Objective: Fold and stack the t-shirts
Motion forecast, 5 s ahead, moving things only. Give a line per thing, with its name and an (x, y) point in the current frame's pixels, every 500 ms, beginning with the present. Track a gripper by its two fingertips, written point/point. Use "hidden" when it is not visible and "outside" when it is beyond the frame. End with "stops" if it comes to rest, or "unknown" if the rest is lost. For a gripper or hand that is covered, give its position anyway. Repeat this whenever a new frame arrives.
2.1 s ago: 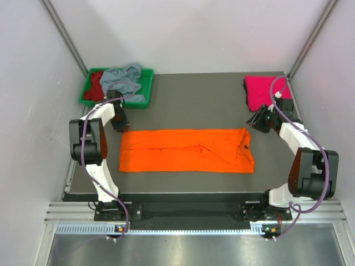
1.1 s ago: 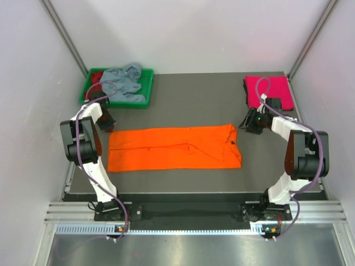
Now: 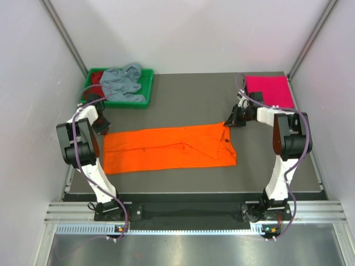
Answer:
orange t-shirt: (170, 148) (170, 137) (170, 131) stops
robot's left gripper: (105, 135)/(105, 135) (99, 139)/(107, 133) (105, 126)/(112, 118) (143, 131)/(149, 126) (133, 145)/(133, 145) (122, 161)/(122, 161) (121, 175)/(121, 175) (126, 163)/(126, 163) (129, 173)/(129, 173) (130, 171)/(130, 171) (139, 149)/(139, 149)
robot's right gripper: (224, 125)/(225, 125) (217, 107)/(217, 107) (209, 91)/(209, 91) (216, 80)/(222, 82) (222, 110)/(227, 114) (221, 117)/(225, 120) (223, 117)/(227, 120) (225, 117)/(229, 120) (227, 116)/(232, 119) (228, 118)/(233, 121) (229, 118)/(234, 123)

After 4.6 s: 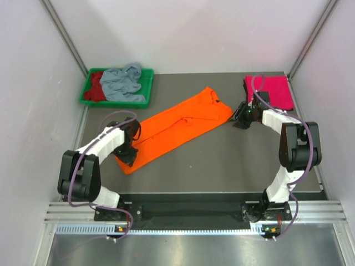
orange t-shirt: (171, 130) (171, 130) (171, 130) (175, 128) (181, 125) (187, 122) stops
robot's left gripper: (130, 166)/(130, 166) (142, 145)/(142, 145) (148, 142)/(148, 142) (150, 138)/(150, 138) (151, 134)/(151, 134) (139, 132)/(142, 131) (133, 138)/(138, 136) (135, 143)/(138, 142) (132, 143)/(136, 142) (134, 139)/(139, 137) (137, 138)/(141, 136)
robot's right gripper: (228, 121)/(233, 125) (229, 117)/(234, 122) (232, 118)/(234, 119) (234, 115)/(234, 115) (242, 100)/(242, 100) (239, 94)/(242, 96) (218, 99)/(223, 103) (184, 156)/(190, 160) (168, 169)/(173, 174) (166, 168)/(170, 173) (161, 169)/(164, 172)

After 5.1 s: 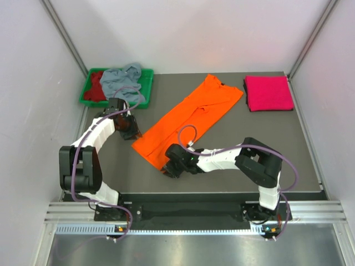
orange t-shirt: (187, 122) (187, 123) (192, 132) (197, 138) (200, 141) (201, 141) (201, 141) (203, 140) (204, 134) (204, 126) (205, 123)
robot's left gripper: (137, 138)/(141, 136) (138, 136)/(142, 135) (150, 152)/(155, 150) (160, 173)/(165, 173) (160, 187)/(165, 186) (164, 187)/(168, 186) (168, 188)/(168, 188) (174, 182)/(174, 182) (184, 166)/(184, 166) (184, 137)/(184, 137) (187, 125)/(187, 125)
robot's right gripper: (162, 170)/(164, 172) (166, 173)/(166, 173) (186, 188)/(186, 188) (204, 194)/(204, 194) (213, 197)/(213, 197) (213, 196)/(213, 196) (216, 196)/(216, 196) (217, 194)/(217, 194) (217, 173)/(217, 173) (218, 154)/(218, 154) (221, 139)/(221, 139)

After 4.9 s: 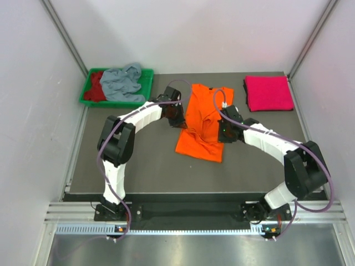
orange t-shirt: (205, 123) (205, 120) (205, 118) (205, 117) (205, 117) (205, 117) (205, 117) (206, 117) (201, 126) (200, 129) (200, 129)
robot's left gripper: (186, 127)/(186, 127) (188, 118)/(188, 118) (189, 113)/(189, 113) (188, 112)/(188, 112) (185, 112)/(188, 111) (173, 115)/(178, 114) (176, 136)/(180, 135) (180, 141)/(180, 141) (180, 157)/(180, 157) (174, 160)/(180, 159) (176, 135)/(180, 134)
robot's right gripper: (220, 140)/(220, 140) (223, 129)/(223, 129) (224, 122)/(224, 122) (223, 121)/(223, 121) (224, 119)/(225, 119) (223, 127)/(228, 128) (220, 148)/(226, 150) (222, 150)/(222, 150) (229, 163)/(229, 163) (229, 162)/(232, 162) (222, 131)/(224, 131)

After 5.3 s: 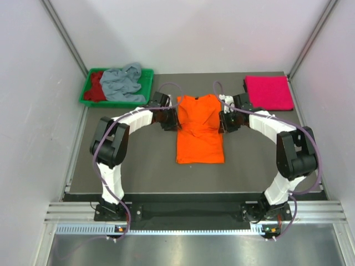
robot's left gripper: (178, 130)/(182, 128) (178, 126)/(182, 125) (177, 123)/(181, 122) (177, 123)/(180, 122) (178, 122)/(181, 121) (180, 121)/(180, 121) (179, 121)/(179, 121) (177, 120)/(177, 120) (177, 119)/(177, 119) (175, 118)/(177, 117) (173, 121)/(177, 119)
robot's right gripper: (220, 132)/(222, 131) (215, 128)/(219, 125) (215, 128)/(219, 123) (216, 129)/(219, 123) (216, 128)/(218, 123) (217, 127)/(217, 127) (218, 126)/(218, 126) (219, 122)/(219, 122) (221, 125)/(221, 125) (221, 122)/(222, 121) (225, 107)/(227, 107)

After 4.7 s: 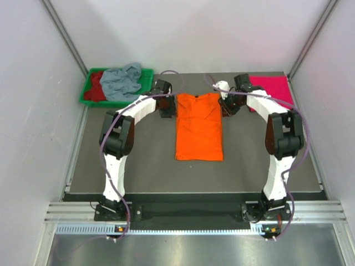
robot's left gripper: (172, 117)/(177, 116) (173, 138)/(177, 137) (176, 154)/(180, 154) (174, 160)/(176, 160) (171, 159)/(176, 158) (172, 161)/(178, 158) (175, 159)/(179, 157) (175, 161)/(179, 159) stops
robot's right gripper: (223, 116)/(225, 114) (224, 131)/(227, 131) (221, 152)/(224, 153) (222, 158)/(222, 158) (223, 159)/(225, 159) (222, 162)/(225, 164) (223, 159)/(225, 161) (222, 158)/(225, 160) (223, 158)/(225, 160) (222, 158)/(224, 160) (224, 159)/(224, 159)

